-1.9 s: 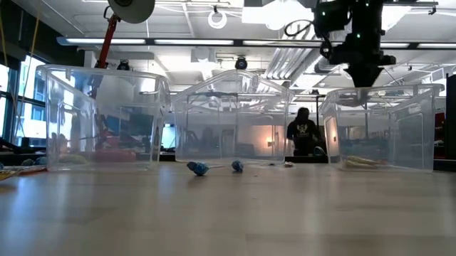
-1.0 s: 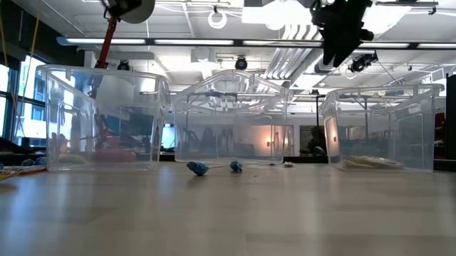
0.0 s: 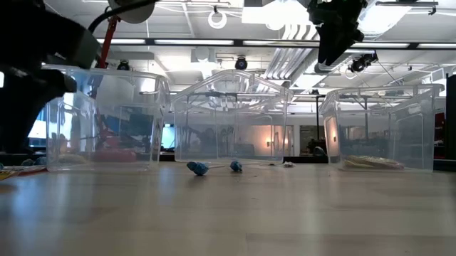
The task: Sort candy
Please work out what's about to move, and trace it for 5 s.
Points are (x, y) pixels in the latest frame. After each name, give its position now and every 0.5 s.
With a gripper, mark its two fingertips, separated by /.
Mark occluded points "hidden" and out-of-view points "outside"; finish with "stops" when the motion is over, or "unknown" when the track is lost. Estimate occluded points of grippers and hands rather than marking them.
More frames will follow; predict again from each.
yellow candy packet: (4, 174) (61, 108) (118, 41) (221, 22) (306, 42) (350, 89) (374, 142) (380, 161) stops
clear plastic bin: (105, 118) (105, 118) (105, 118) (105, 118) (105, 118) (105, 118) (105, 118) (105, 118) (115, 113) (128, 112) (138, 117)
clear plastic bin: (231, 119) (231, 119) (231, 119) (231, 119) (231, 119) (231, 119) (231, 119) (231, 119) (234, 119) (241, 120) (248, 121)
robot's left gripper: (12, 155)/outside outside (75, 64)/(74, 64) (241, 16)/(241, 16) (312, 35)/(312, 35) (345, 57)/(350, 54) (317, 46)/(326, 38) (176, 18)/(169, 2) outside outside outside
robot's right gripper: (319, 63)/(327, 65) (319, 63)/(326, 66) (318, 62)/(326, 65) (292, 16)/(298, 25) outside/(288, 8) outside/(286, 2) outside/(286, 2) (285, 9)/(292, 18) (284, 13)/(291, 22) stops

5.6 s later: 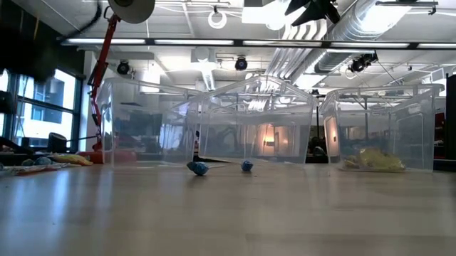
yellow candy packet: hidden (165, 4) (312, 29) (345, 110) (366, 159) stops
yellow candy packet: hidden hidden hidden hidden hidden hidden hidden hidden hidden (149, 34) (197, 24)
robot's left gripper: outside outside (311, 23)/(311, 23) (348, 48)/(353, 44) (311, 32)/(316, 15) outside outside outside outside (94, 66)/(94, 66) (214, 31)/(214, 31)
robot's right gripper: (284, 16)/(291, 25) outside/(286, 5) outside outside outside outside outside outside/(294, 9) outside/(295, 10) outside/(294, 7) outside/(261, 11)

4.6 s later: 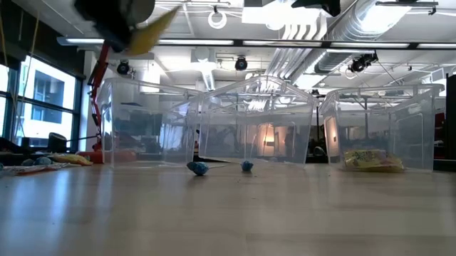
yellow candy packet: (149, 34) (208, 21) (224, 19) (226, 17) (254, 17) (312, 50) (361, 108) (372, 150) stops
robot's left gripper: (140, 52)/(140, 52) (217, 31)/(217, 31) (213, 41)/(213, 41) (220, 28)/(220, 28) (221, 26)/(222, 23) (183, 13)/(186, 1) outside (138, 33)/(142, 23) (59, 80)/(61, 79) (58, 103)/(60, 105) (55, 117)/(55, 121)
robot's right gripper: outside/(291, 6) (247, 2)/(254, 18) outside/(242, 10) (226, 7)/(236, 20) (251, 16)/(251, 17) (348, 56)/(349, 56) (352, 88)/(360, 88) (346, 90)/(364, 90) (332, 86)/(350, 88) stops

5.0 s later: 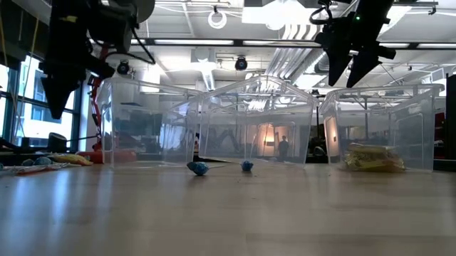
clear plastic bin: (149, 123) (143, 122) (151, 122) (152, 124) (152, 124) (182, 116) (189, 121) stops
clear plastic bin: (256, 122) (256, 122) (256, 122) (256, 122) (256, 122) (267, 128) stops
blue lollipop: (247, 166) (247, 166) (247, 166) (247, 166) (247, 166) (258, 165) stops
robot's left gripper: (55, 115)/(57, 119) (51, 130)/(53, 133) (98, 92)/(102, 90) (105, 54)/(112, 43) (107, 46)/(113, 33) (107, 41)/(112, 26) (106, 49)/(110, 34) (53, 92)/(56, 93) (73, 116)/(72, 118) (80, 129)/(79, 131) (81, 138)/(80, 139)
robot's right gripper: (330, 86)/(347, 87) (321, 82)/(338, 86) (242, 8)/(250, 32) (183, 54)/(185, 56) (188, 99)/(189, 99) (228, 116)/(228, 116) (240, 78)/(240, 78) (252, 43)/(252, 43) stops

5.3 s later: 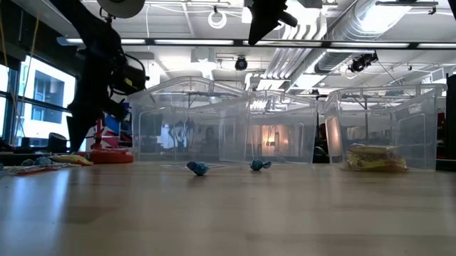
yellow candy packet: (72, 159) (73, 159) (77, 138) (78, 111) (80, 85) hidden hidden hidden hidden hidden hidden
red desk lamp: (109, 81) (109, 81) (109, 81) (104, 85) (100, 88) stops
robot's left gripper: (75, 149)/(75, 151) (76, 158)/(76, 160) (78, 135)/(78, 135) (91, 85)/(91, 85) (80, 86)/(80, 86) (52, 61)/(52, 61) outside outside outside outside outside
robot's right gripper: (251, 45)/(251, 45) (251, 45)/(251, 45) (251, 45)/(251, 45) (259, 48)/(259, 48) (259, 47)/(259, 47) (259, 47)/(259, 47) (257, 43)/(257, 43) outside outside outside outside

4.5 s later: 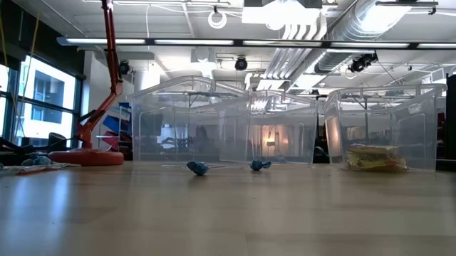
yellow candy packet: hidden hidden hidden (309, 43) (350, 76) (373, 122) (368, 152) stops
robot's left gripper: outside outside outside outside outside outside (159, 4)/outside outside outside outside/(5, 170) (5, 181)/(17, 183)
robot's right gripper: outside outside outside (291, 0)/(291, 0) (361, 80)/(361, 80) (366, 94)/(374, 93) (327, 61)/(342, 64) (306, 44)/(320, 51) (301, 55)/(314, 60) stops

